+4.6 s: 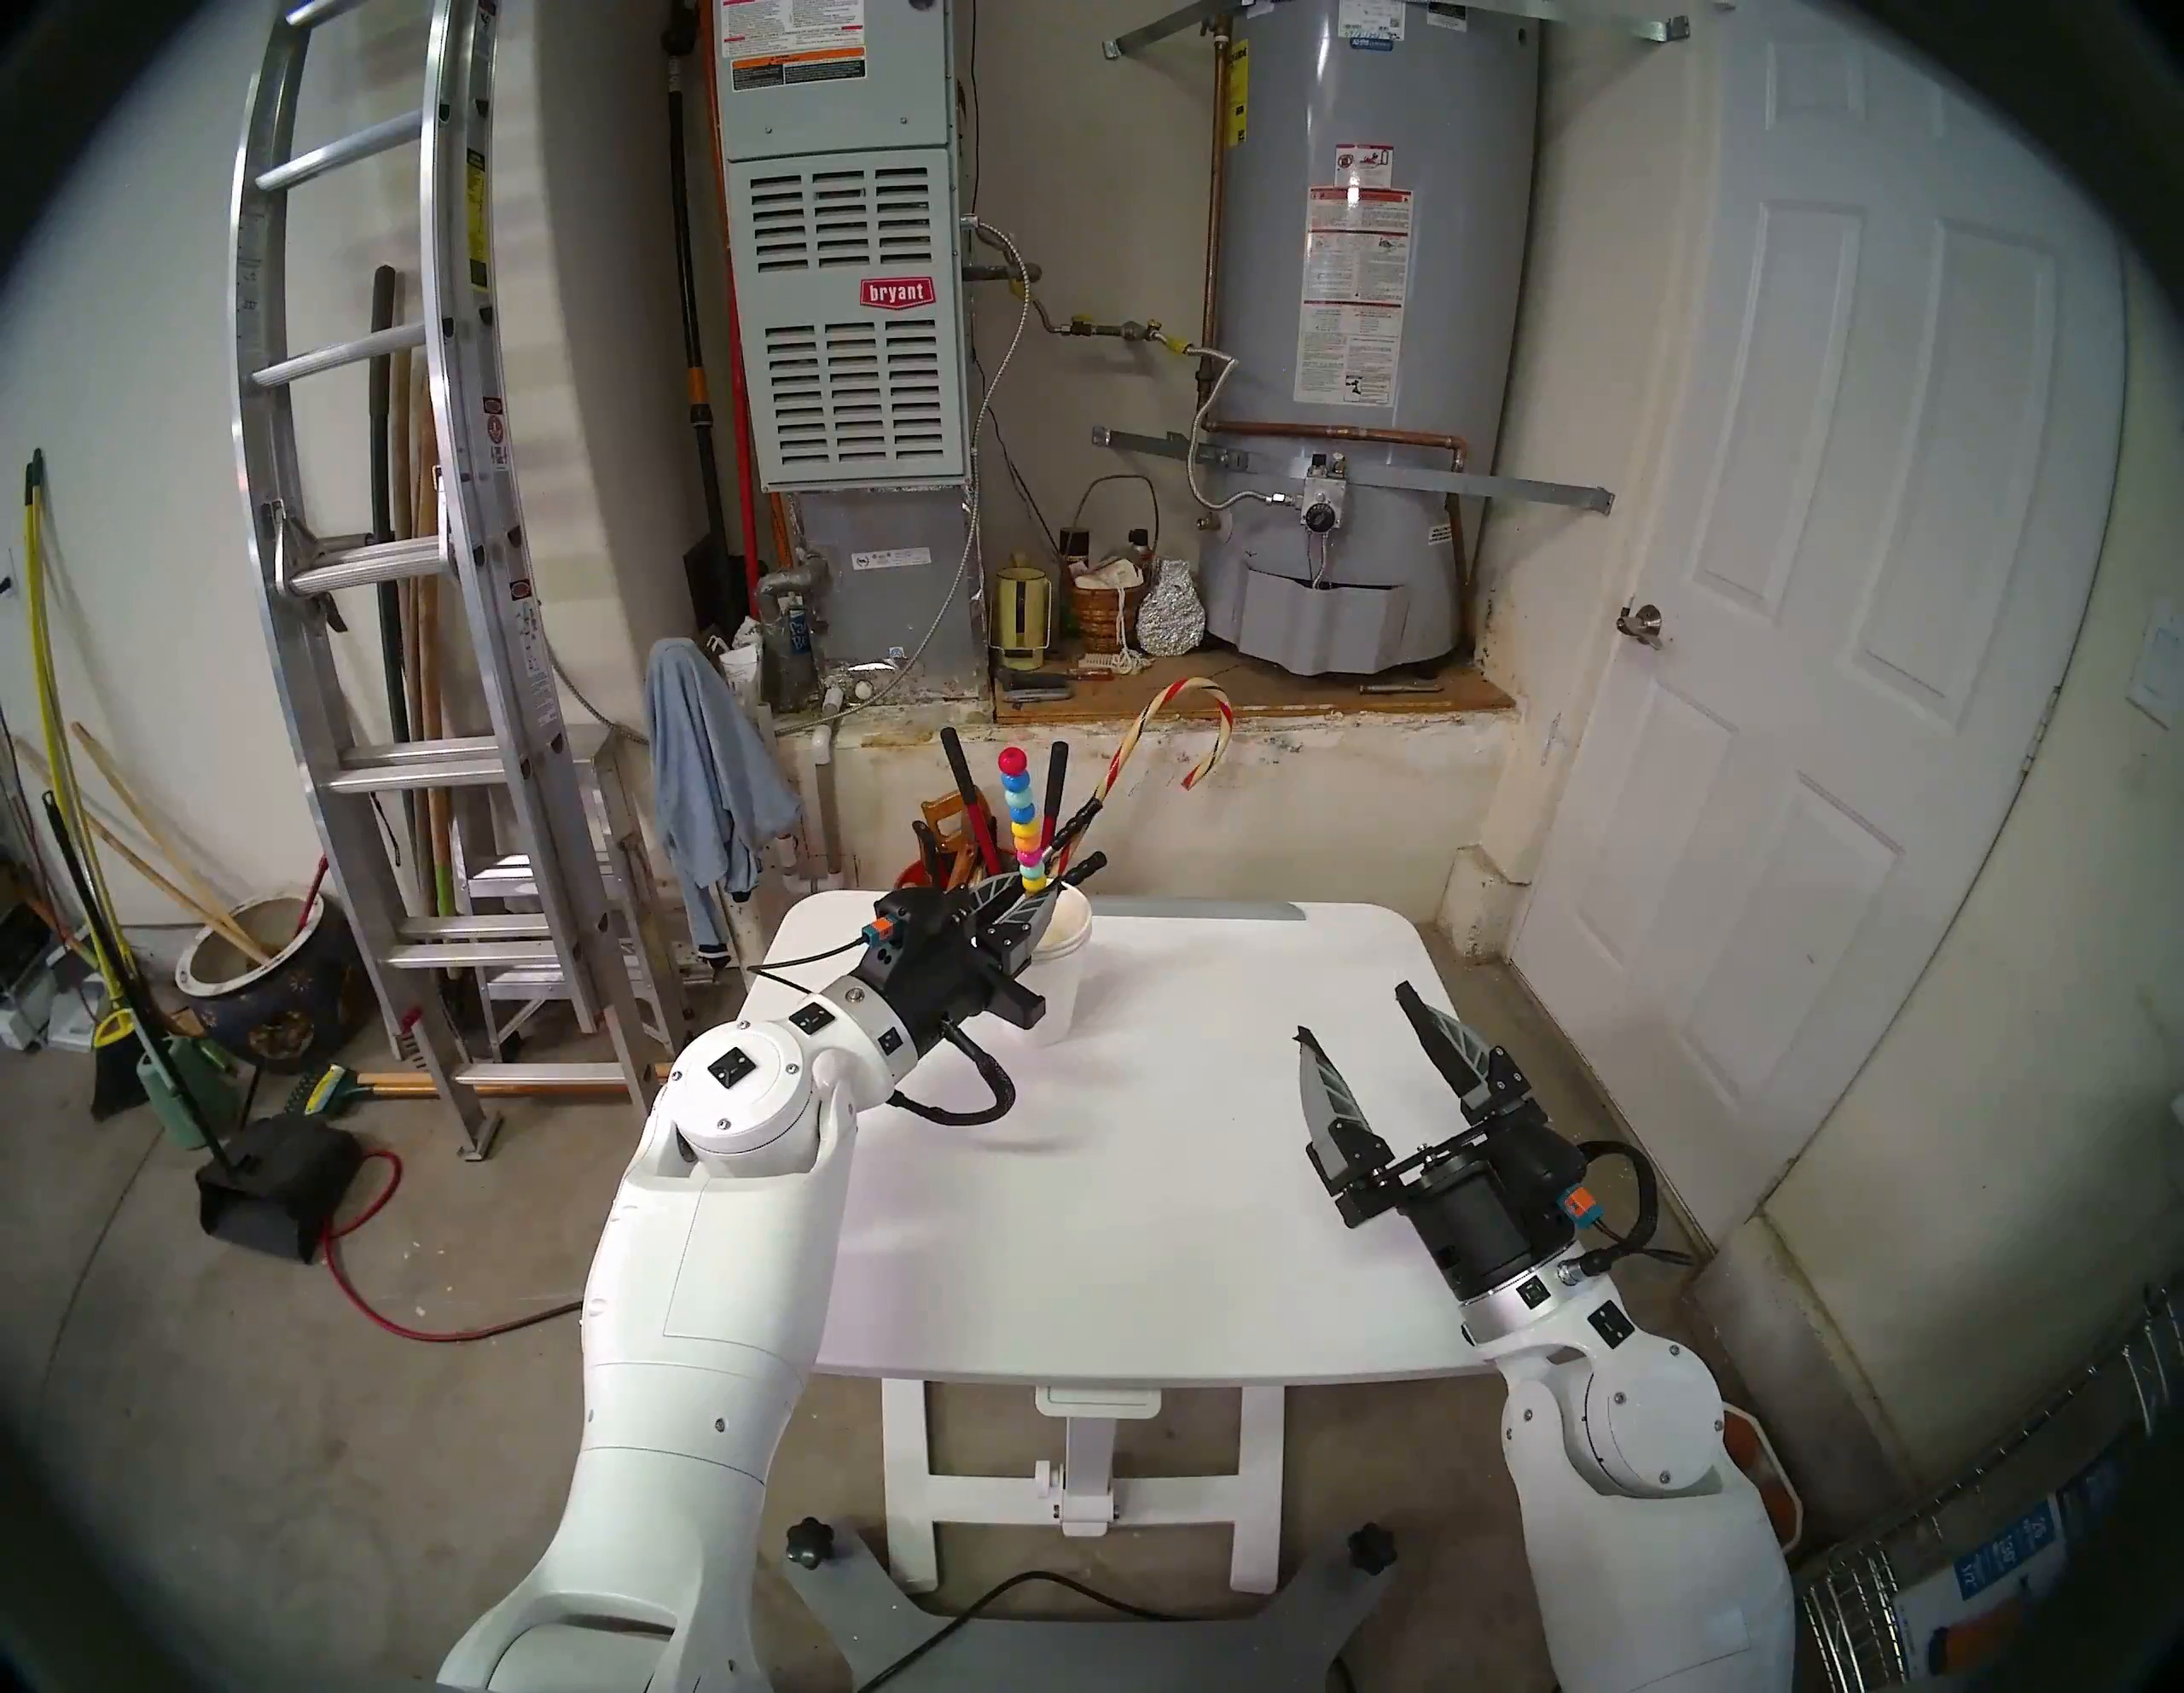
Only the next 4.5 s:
long multicolored marker section: (1020, 812) (969, 872) (950, 871) (962, 875) (979, 891) (992, 904) (1007, 922) stops
robot's left gripper: (1041, 871)/(1059, 881) (1040, 874)/(1065, 889) (1027, 869)/(1041, 879) (1037, 889)/(1049, 900) (1037, 896)/(1050, 908) (1031, 882)/(1054, 906) (1010, 844)/(1043, 873) (904, 761)/(986, 823) (835, 823)/(931, 882) (814, 853)/(922, 906)
robot's right gripper: (1397, 996)/(1304, 1033) (1397, 995)/(1304, 1032) (1397, 993)/(1304, 1030) (1398, 993)/(1305, 1029) (1398, 996)/(1305, 1032) (1399, 997)/(1307, 1033) (1400, 996)/(1308, 1031) (1428, 954)/(1332, 987) (1470, 931)/(1371, 941) (1509, 866)/(1403, 862)

